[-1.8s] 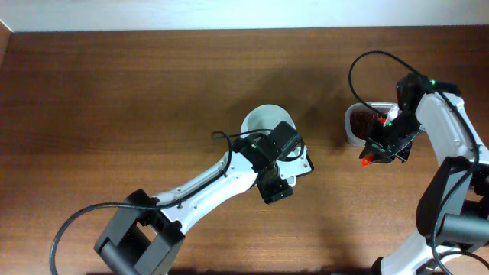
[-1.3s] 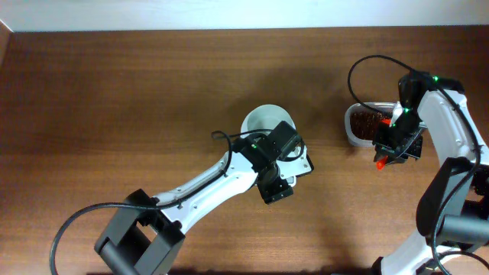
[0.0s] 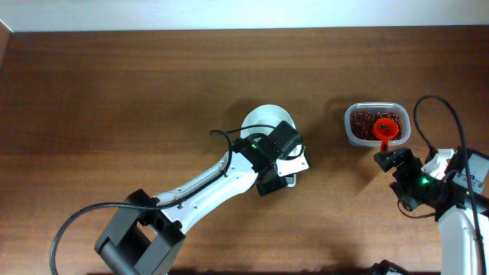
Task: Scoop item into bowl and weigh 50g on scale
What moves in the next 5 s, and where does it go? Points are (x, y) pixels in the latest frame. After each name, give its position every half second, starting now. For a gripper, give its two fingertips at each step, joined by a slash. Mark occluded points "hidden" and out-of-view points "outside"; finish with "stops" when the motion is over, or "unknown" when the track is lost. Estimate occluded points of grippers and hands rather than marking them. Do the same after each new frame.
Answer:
red measuring scoop: (385, 133) (383, 134) (383, 134) (396, 145) (398, 141) (393, 126) (388, 111) hidden hidden hidden hidden
robot's left gripper: (269, 166)/(276, 184) (266, 170)/(273, 190) (266, 170)/(274, 190) (266, 170)/(274, 190) (266, 170)/(274, 190) (266, 170)/(274, 190) (266, 170)/(274, 190) (268, 169)/(275, 188) (267, 168)/(275, 189) (267, 167)/(275, 190) (271, 174)/(277, 204)
robot's right gripper: (378, 156)/(393, 183) (382, 151)/(385, 160) (365, 148)/(369, 159) (366, 156)/(366, 156) (374, 151)/(374, 151) (384, 155)/(384, 155) (391, 149)/(391, 149) (379, 155)/(379, 155) (362, 156)/(394, 152) (357, 153)/(395, 152) (357, 153)/(395, 152)

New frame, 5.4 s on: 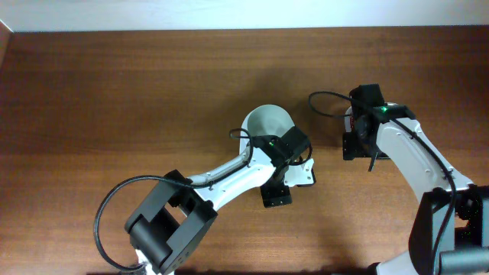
robot's left gripper: (273, 174)/(279, 202) (274, 172)/(280, 200) (272, 166)/(279, 198) (272, 172)/(276, 205) (273, 179)/(274, 213) (287, 175)/(294, 211) (169, 35)/(209, 45) (172, 42)/(209, 45) (207, 83)/(236, 95) (255, 154)/(276, 183) (265, 182)/(274, 217)

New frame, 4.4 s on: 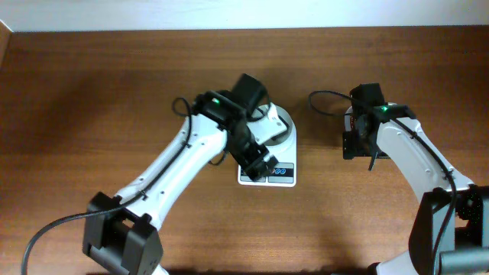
robot's left gripper: (249, 147)/(271, 175) (267, 178)/(279, 212) (267, 170)/(268, 205) (266, 169)/(274, 203) (256, 165)/(288, 184) (272, 172)/(288, 203) (275, 172)/(290, 203) (274, 172)/(292, 201) (276, 169)/(296, 196) (231, 93)/(264, 106) (160, 60)/(196, 58)

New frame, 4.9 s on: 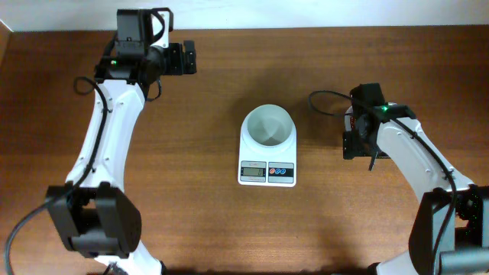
red measuring scoop: hidden hidden hidden hidden (380, 125) (379, 123) (378, 122) (377, 123) (377, 124) (355, 116) (324, 107)
robot's left gripper: (159, 53)/(197, 53) (171, 83)/(206, 81) (194, 101)/(228, 101) (194, 99)/(228, 99) (194, 99)/(228, 99) (195, 97)/(228, 97) (195, 97)/(228, 97) (195, 97)/(228, 97) (195, 97)/(228, 97) (195, 97)/(228, 97) (202, 96)/(234, 95)
robot's right gripper: (357, 152)/(395, 151) (357, 152)/(395, 151) (357, 153)/(395, 151) (347, 143)/(384, 143) (386, 128)/(406, 147) (370, 143)/(372, 145) (356, 148)/(358, 151) (364, 120)/(378, 131) (369, 125)/(374, 130) (374, 123)/(376, 125) (381, 110)/(381, 110)

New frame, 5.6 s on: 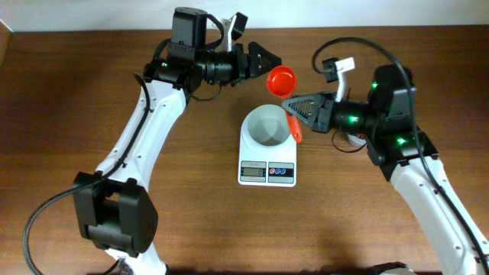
red measuring scoop: (285, 94) (292, 68) (304, 40) (307, 36) (309, 38) (304, 47) (290, 67) (277, 69) (281, 61) (259, 42) (262, 9)
robot's left gripper: (265, 69)/(280, 62) (273, 62)/(284, 57) (289, 71)/(295, 71) (299, 77)/(299, 77) (297, 81)/(297, 81) (298, 83)/(298, 84) (264, 53)/(267, 66) (282, 64)/(284, 70) (284, 71)/(284, 71) (257, 43)/(257, 43) outside
robot's right gripper: (284, 103)/(285, 103) (286, 84)/(286, 84) (300, 46)/(300, 46) (294, 44)/(300, 45) (297, 62)/(307, 62) (295, 65)/(295, 65) (290, 89)/(290, 89) (267, 100)/(267, 100) (271, 85)/(271, 85) (274, 96)/(279, 90) (248, 60)/(271, 61)

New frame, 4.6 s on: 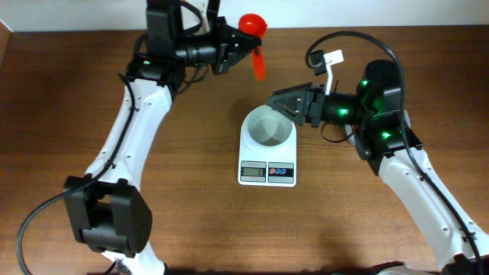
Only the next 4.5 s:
red measuring scoop: (254, 38) (264, 2) (272, 3) (280, 3) (287, 4) (322, 53) (390, 92) (381, 113) (377, 120) (375, 120)
robot's left gripper: (261, 42)/(261, 42) outside outside (293, 4)/(293, 4) (295, 8)/(295, 7) (267, 34)/(285, 24) (246, 51)/(267, 45) (238, 74)/(263, 73) (222, 129)/(254, 132) (225, 185)/(252, 205)
robot's right gripper: (268, 101)/(273, 96) (259, 48)/(283, 52) (286, 23)/(291, 27) (295, 19)/(298, 22) (294, 26)/(294, 26) (319, 70)/(320, 70) (397, 99)/(397, 99) (387, 117)/(387, 117) (381, 130)/(381, 130) (382, 131)/(382, 131)

